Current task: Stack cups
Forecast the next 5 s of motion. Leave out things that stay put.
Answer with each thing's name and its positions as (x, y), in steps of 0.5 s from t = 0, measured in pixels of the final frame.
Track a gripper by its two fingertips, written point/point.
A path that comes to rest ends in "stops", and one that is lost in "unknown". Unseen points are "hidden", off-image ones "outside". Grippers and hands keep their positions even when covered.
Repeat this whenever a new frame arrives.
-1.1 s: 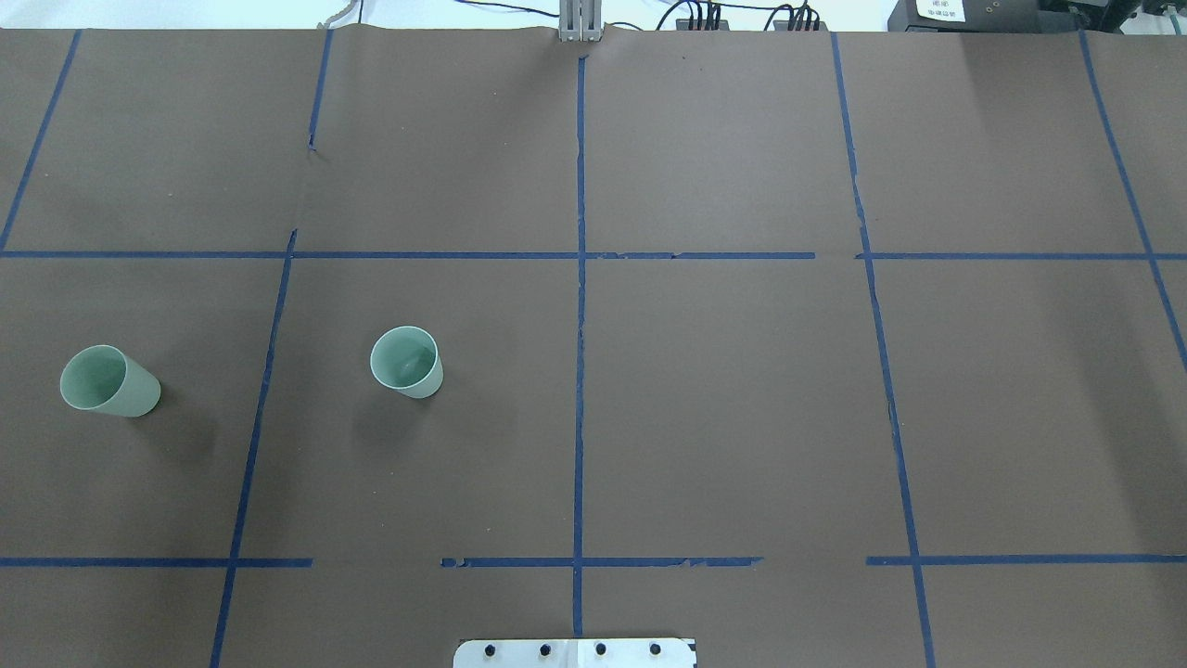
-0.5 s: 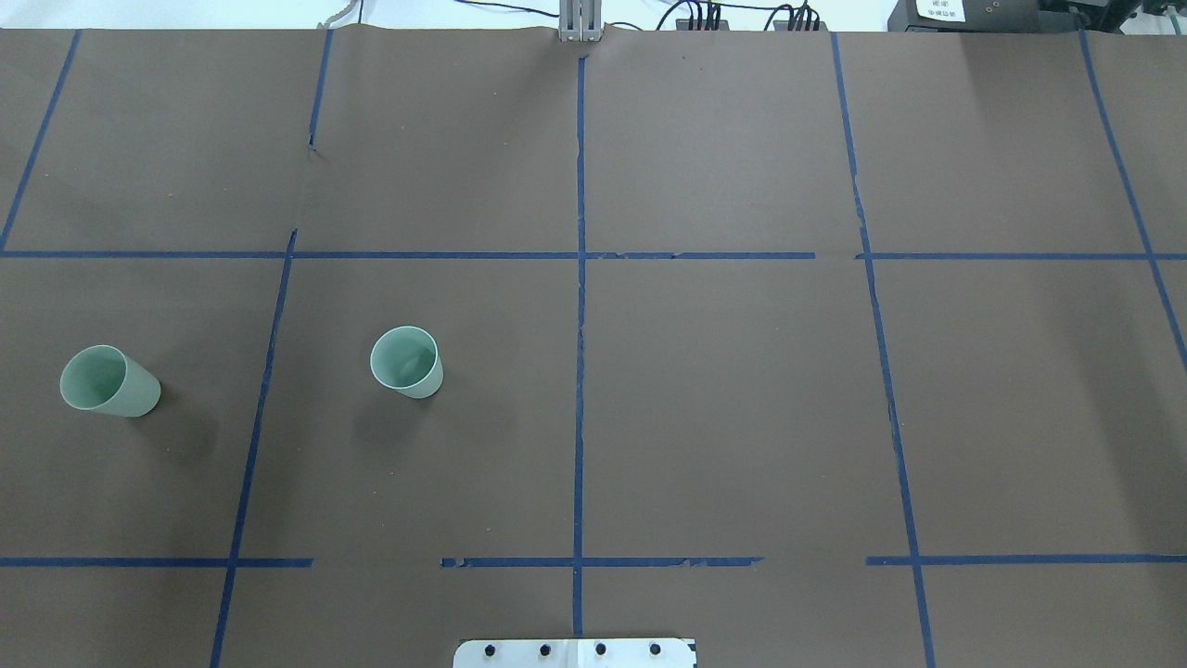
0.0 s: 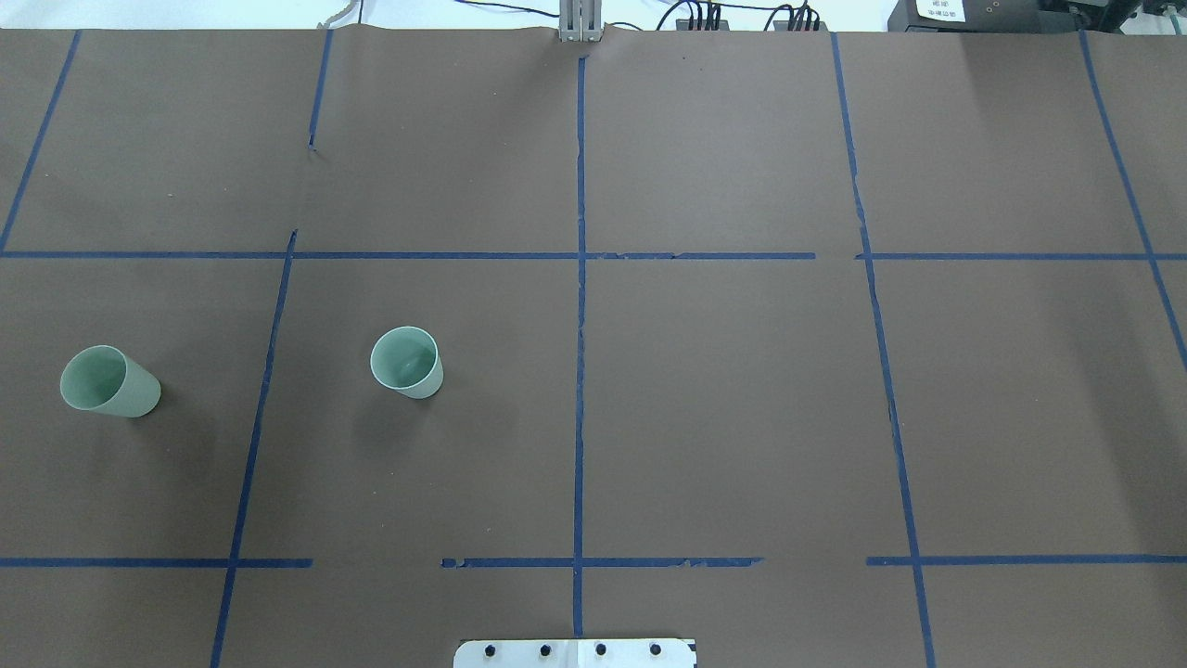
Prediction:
pale green cup: (109, 380) (109, 380) (109, 380) (109, 380) (110, 381) (112, 381) (140, 355) (232, 307) (364, 325) (380, 332) (395, 353)
robot's left gripper: outside outside/(53, 303) (24, 334)/(97, 332) (28, 356)/(100, 356) (41, 374)/(91, 374) (74, 382)/(76, 381) (91, 358)/(93, 358) (193, 307)/(196, 307) (328, 333)/(330, 332) (344, 341)/(346, 340) (345, 342)/(349, 341)

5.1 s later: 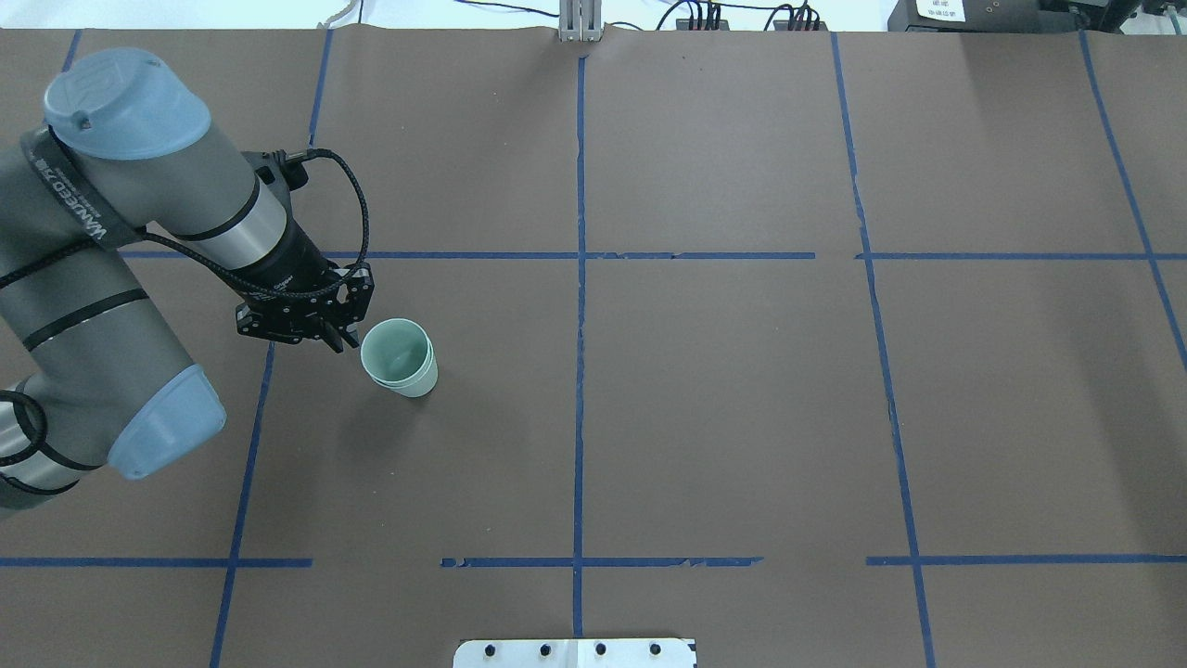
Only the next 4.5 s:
robot's left gripper: (344, 343)/(352, 340) (307, 346)/(373, 325) (160, 312)/(240, 308) outside outside outside stops

